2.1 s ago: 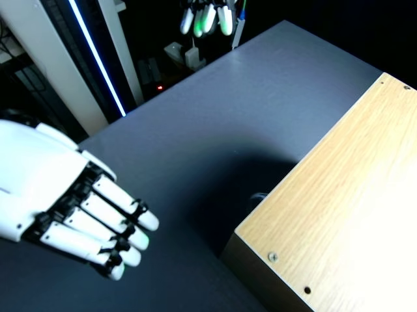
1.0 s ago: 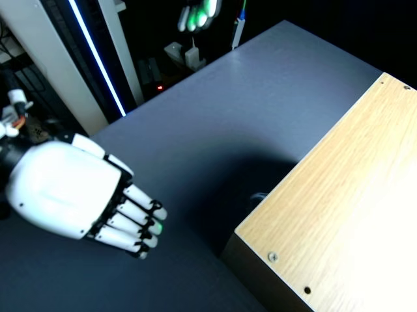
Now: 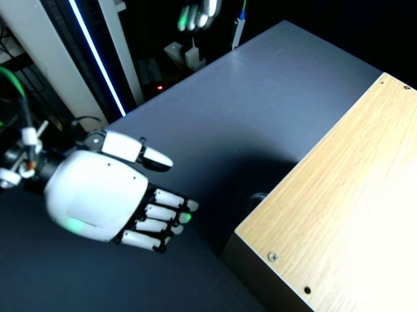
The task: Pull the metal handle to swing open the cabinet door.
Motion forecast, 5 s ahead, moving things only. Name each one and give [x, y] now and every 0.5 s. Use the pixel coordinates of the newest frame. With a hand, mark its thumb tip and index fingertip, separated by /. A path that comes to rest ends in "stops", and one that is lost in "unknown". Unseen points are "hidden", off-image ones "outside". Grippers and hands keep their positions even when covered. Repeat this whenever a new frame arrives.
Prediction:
left robot hand: [171, 165]/[197, 207] [180, 175]/[204, 216] [195, 174]/[220, 214] [203, 178]/[231, 219] [209, 181]/[233, 218] [214, 190]/[237, 228] [221, 184]/[244, 221] [227, 178]/[250, 216] [229, 175]/[250, 211] [225, 172]/[245, 208] [216, 171]/[241, 208]

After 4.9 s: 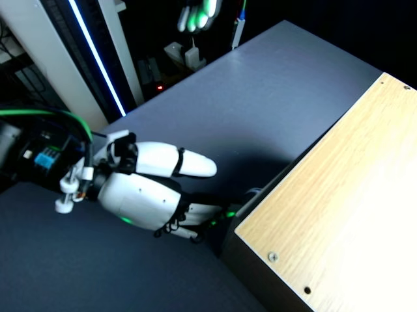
brown cabinet door with metal handle: [275, 183] [278, 187] [278, 187] [275, 183] [266, 169] [259, 152] [258, 150] [259, 154] [263, 164] [266, 173] [268, 175]
left robot hand: [215, 170]/[239, 207] [222, 175]/[248, 212] [227, 178]/[250, 211] [226, 173]/[245, 205] [213, 151]/[226, 184] [197, 123]/[208, 159] [184, 115]/[201, 151] [181, 121]/[200, 158] [172, 145]/[201, 190] [170, 175]/[205, 228] [181, 186]/[215, 238]

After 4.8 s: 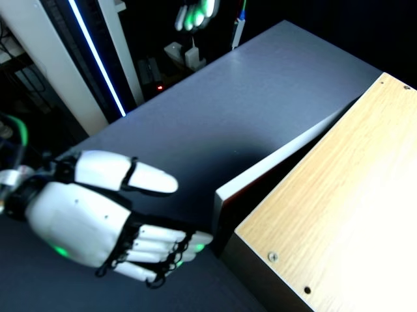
brown cabinet door with metal handle: [268, 175] [268, 175] [266, 171] [262, 163] [258, 150] [257, 141] [257, 141] [257, 139] [257, 135] [257, 130] [258, 125]
left robot hand: [177, 186]/[212, 239] [187, 187]/[220, 237] [187, 180]/[219, 228] [176, 164]/[209, 211] [174, 146]/[205, 188] [174, 135]/[205, 174] [174, 133]/[206, 172] [173, 126]/[207, 167] [177, 115]/[211, 154] [179, 105]/[212, 143] [178, 96]/[210, 134]

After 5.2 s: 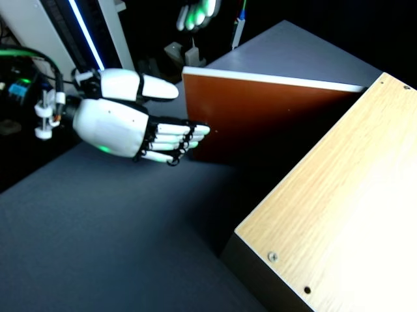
brown cabinet door with metal handle: [258, 123] [261, 116] [265, 107] [268, 104] [271, 101] stops
left robot hand: [178, 93]/[209, 130] [177, 88]/[206, 122] [184, 73]/[210, 103] [187, 65]/[214, 94] [191, 56]/[218, 83] [194, 54]/[221, 82] [194, 85]/[222, 114] [195, 118]/[223, 150] [194, 121]/[228, 155] [194, 124]/[232, 161] [194, 125]/[235, 164]

